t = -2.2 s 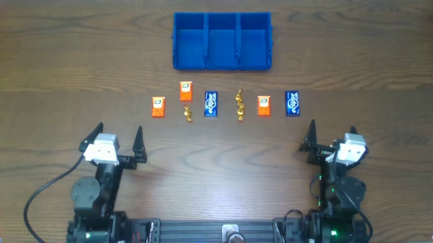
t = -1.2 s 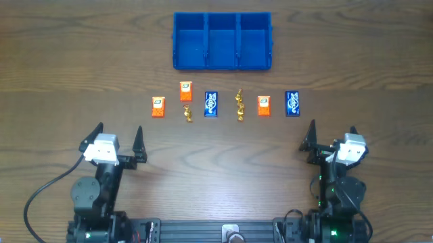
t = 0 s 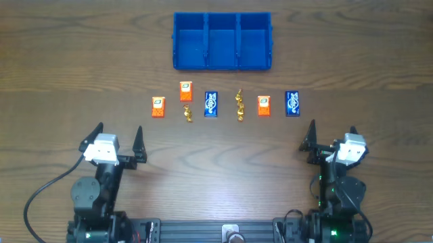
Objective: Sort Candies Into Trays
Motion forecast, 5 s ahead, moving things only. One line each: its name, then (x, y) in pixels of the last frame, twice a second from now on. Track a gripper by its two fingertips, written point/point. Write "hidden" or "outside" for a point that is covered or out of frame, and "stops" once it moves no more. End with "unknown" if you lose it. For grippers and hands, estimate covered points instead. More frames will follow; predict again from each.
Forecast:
robot's left gripper: (108, 119)/(145, 126) (106, 119)/(143, 125) (104, 127)/(141, 131) (85, 111)/(127, 113) (131, 85)/(163, 86) (149, 100)/(177, 102) (151, 103)/(176, 106) (154, 100)/(175, 103) (160, 99)/(171, 100) (161, 100)/(171, 100) (172, 16)/(184, 17)

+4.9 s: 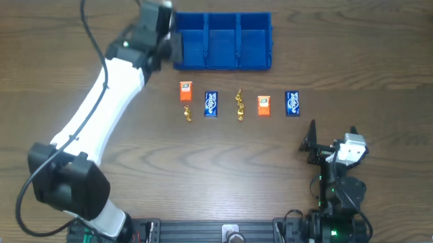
robot's left gripper: (171, 33)/(183, 34) (191, 25)/(202, 26) (192, 28)/(203, 29) (179, 27)/(207, 28) (178, 37)/(210, 38) (183, 69)/(215, 69) (182, 89)/(212, 87) (176, 88)/(205, 85) (177, 89)/(206, 88) (181, 90)/(202, 89) (187, 90)/(196, 90)

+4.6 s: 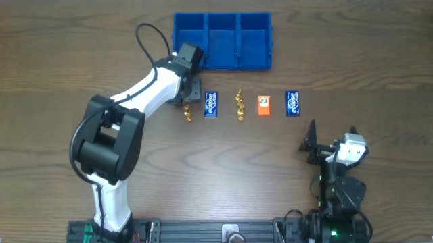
robot's left gripper: (183, 89)/(200, 89) (186, 89)/(196, 89) (186, 16)/(198, 16) (187, 33)/(198, 33) (178, 32)/(208, 33) (226, 62)/(258, 65) (258, 94)/(290, 95) (257, 101)/(286, 102) (260, 102)/(280, 103) (261, 105)/(280, 107) (263, 105)/(277, 106)

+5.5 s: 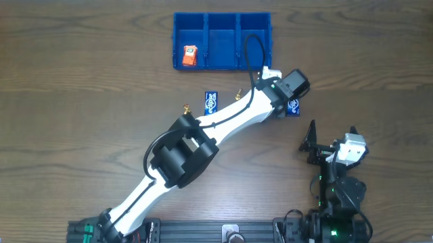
robot's left gripper: (265, 102)/(276, 103) (234, 34)/(246, 34) (189, 16)/(201, 16) (191, 30)/(202, 31) (191, 31)/(202, 32) (186, 33)/(200, 33) (178, 31)/(209, 32) outside (92, 62)/(141, 71) (113, 109)/(151, 121) (113, 119)/(149, 127)

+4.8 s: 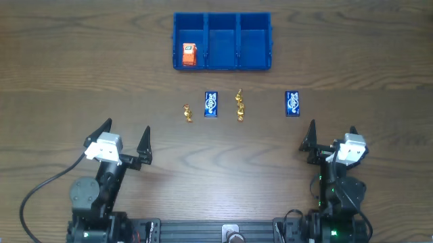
robot's right gripper: (316, 119)/(353, 125) (316, 119)/(353, 125) (316, 119)/(353, 125) (316, 119)/(353, 125) (310, 101)/(347, 106) (294, 88)/(328, 93) (282, 98)/(312, 99) (278, 101)/(308, 102) (280, 101)/(302, 101) (283, 101)/(300, 101) (288, 101)/(297, 101)

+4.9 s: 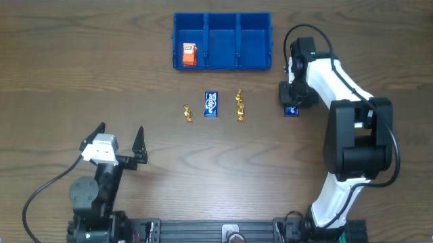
blue Eclipse mint tin: (291, 103) (283, 97) hidden hidden hidden hidden hidden hidden (226, 53) stops
robot's right gripper: (288, 101)/(296, 101) (278, 89)/(288, 88) (224, 26)/(236, 26) (217, 30)/(228, 29) (219, 29)/(229, 29) (219, 34)/(228, 34) (209, 36)/(240, 35) (195, 65)/(228, 63) (200, 95)/(231, 95) (197, 102)/(226, 102) (201, 101)/(221, 102)

